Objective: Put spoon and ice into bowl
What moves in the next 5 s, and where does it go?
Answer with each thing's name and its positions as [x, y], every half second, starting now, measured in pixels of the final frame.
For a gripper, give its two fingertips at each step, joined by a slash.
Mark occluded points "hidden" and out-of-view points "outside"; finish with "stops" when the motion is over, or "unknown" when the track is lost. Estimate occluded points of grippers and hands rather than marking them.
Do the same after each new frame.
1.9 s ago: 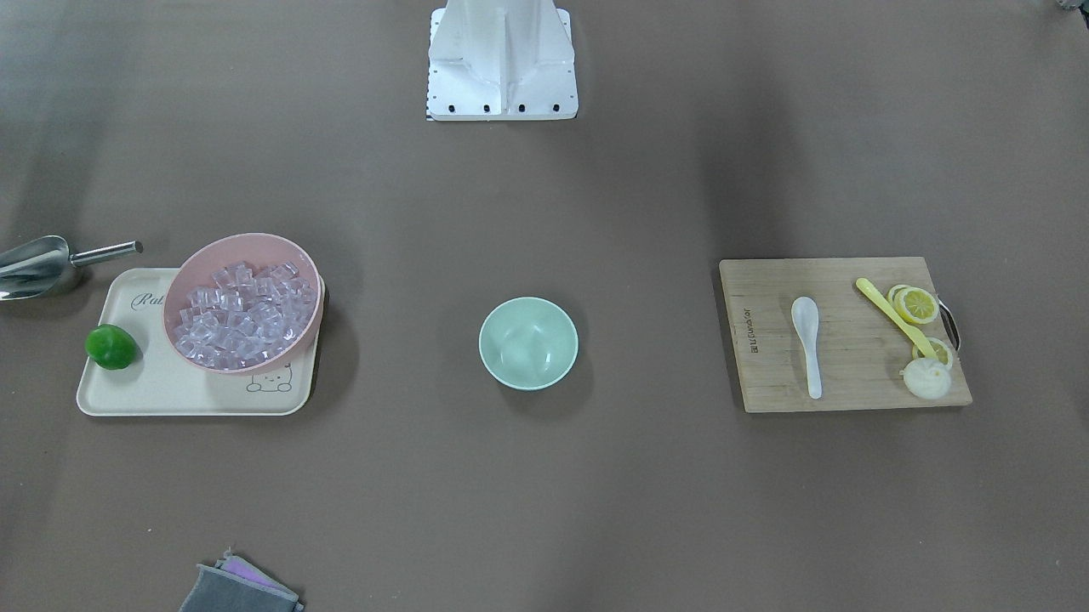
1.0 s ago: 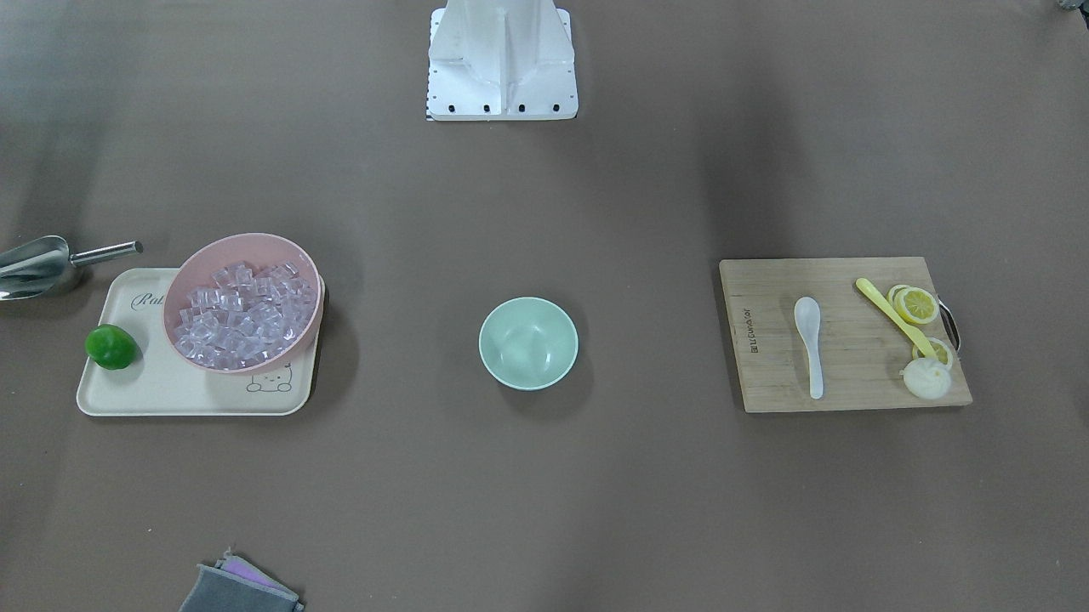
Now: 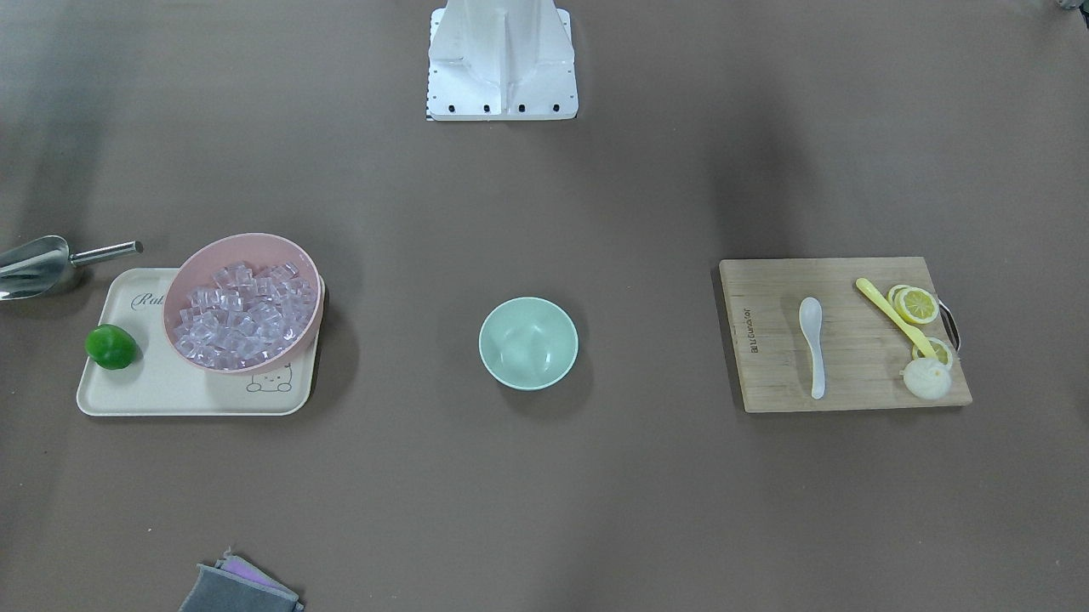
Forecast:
white spoon: [813, 342] [813, 342] [813, 342] [811, 342] [811, 342] [813, 343] [813, 343] [809, 342] [785, 346] [708, 347] [619, 347]
robot's left gripper: outside outside [1063, 276]/[999, 237] [953, 323]/[890, 298] [872, 343]/[813, 332] [846, 351]/[789, 342] [822, 358]/[795, 353] [810, 356]/[798, 354] [789, 355]/[777, 353] [718, 358]/[706, 358] [622, 353]/[610, 353]
robot's right gripper: outside outside [78, 233]/[3, 268] [169, 267]/[91, 288] [215, 274]/[139, 279] [228, 274]/[153, 277] [230, 273]/[156, 276] [231, 271]/[157, 275] [230, 272]/[155, 275] [235, 270]/[159, 279] [243, 277]/[169, 288]

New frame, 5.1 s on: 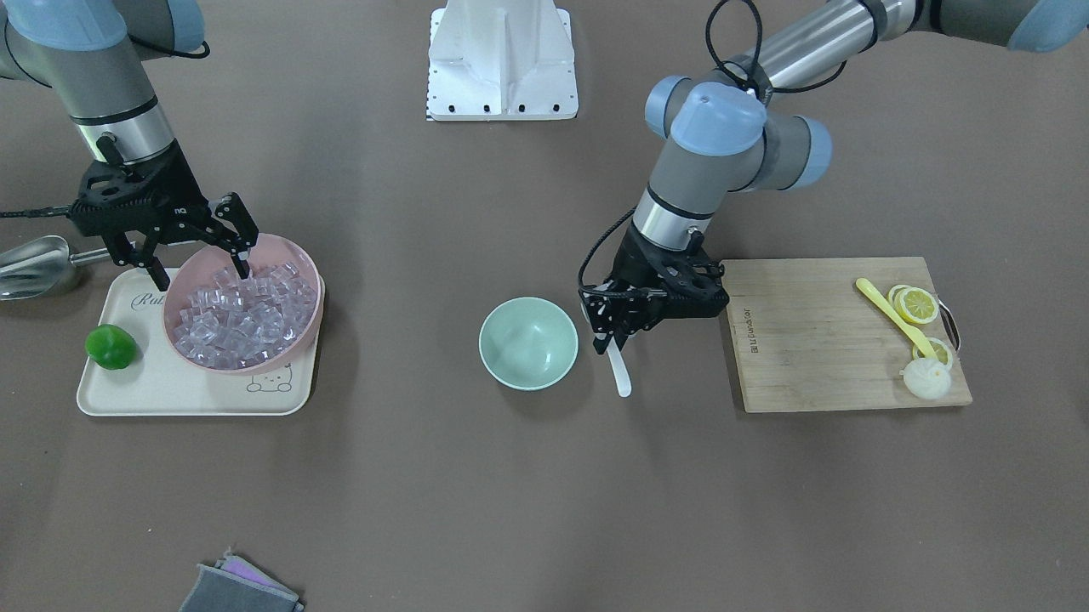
white spoon: [609, 347] [561, 348] [549, 350] [546, 356] stops
clear ice cube: [240, 274] [240, 274] [240, 274] [240, 274] [240, 274] [240, 274] [241, 273] [242, 271] [257, 272] [297, 275] [352, 284]
robot's left gripper: [612, 353]/[600, 353] [560, 354]/[548, 354] [552, 342]/[529, 342] [610, 303]/[544, 299] [711, 310]/[644, 299] [721, 311]/[653, 300] [723, 311]/[655, 301] [723, 311]/[656, 300] [723, 311]/[655, 300] [777, 317]/[706, 302] [991, 333]/[908, 306]
robot's right gripper: [243, 277]/[170, 288] [255, 275]/[182, 287] [264, 272]/[192, 283] [255, 275]/[185, 284] [252, 277]/[195, 283] [255, 277]/[210, 281] [256, 276]/[227, 278] [259, 275]/[230, 278] [255, 277]/[239, 278] [296, 283]/[279, 285] [361, 280]/[344, 282]

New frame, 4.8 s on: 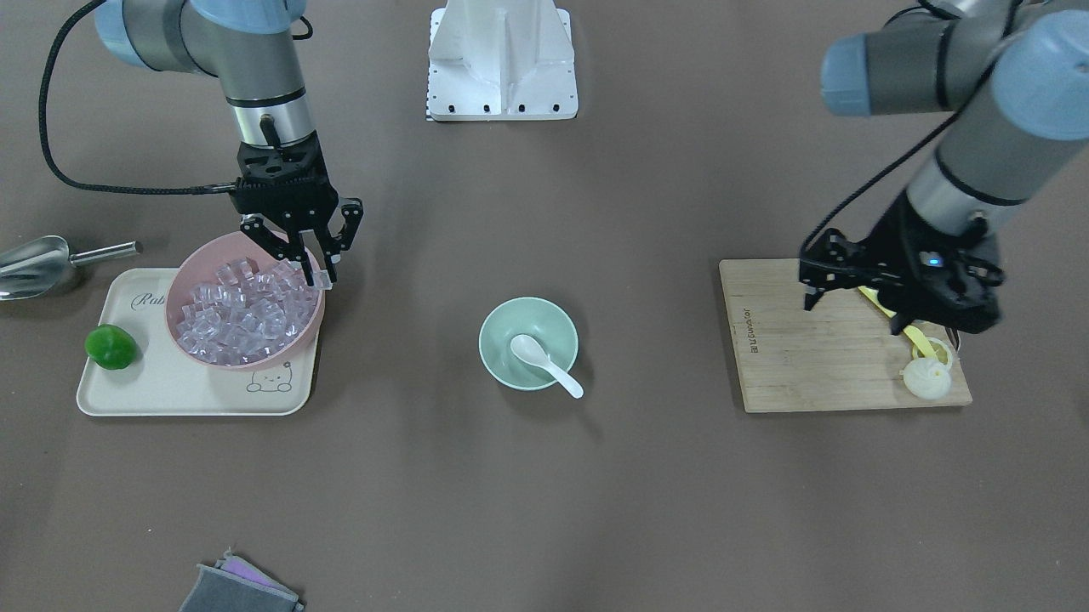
clear ice cube: [320, 277] [395, 294] [469, 311] [496, 325] [512, 337] [522, 345] stops
robot's left gripper: [886, 329]/[807, 307] outside/[1021, 303] outside/[1087, 305] outside/[1087, 298] outside/[1087, 295] outside/[1087, 278] outside outside outside outside outside
robot's right gripper: [330, 281]/[313, 284] [409, 285]/[392, 287] [481, 315]/[465, 315] [519, 327]/[503, 326] [538, 325]/[496, 322] [548, 328]/[483, 322] [482, 326]/[414, 323] [291, 316]/[214, 323] [25, 269]/outside outside outside

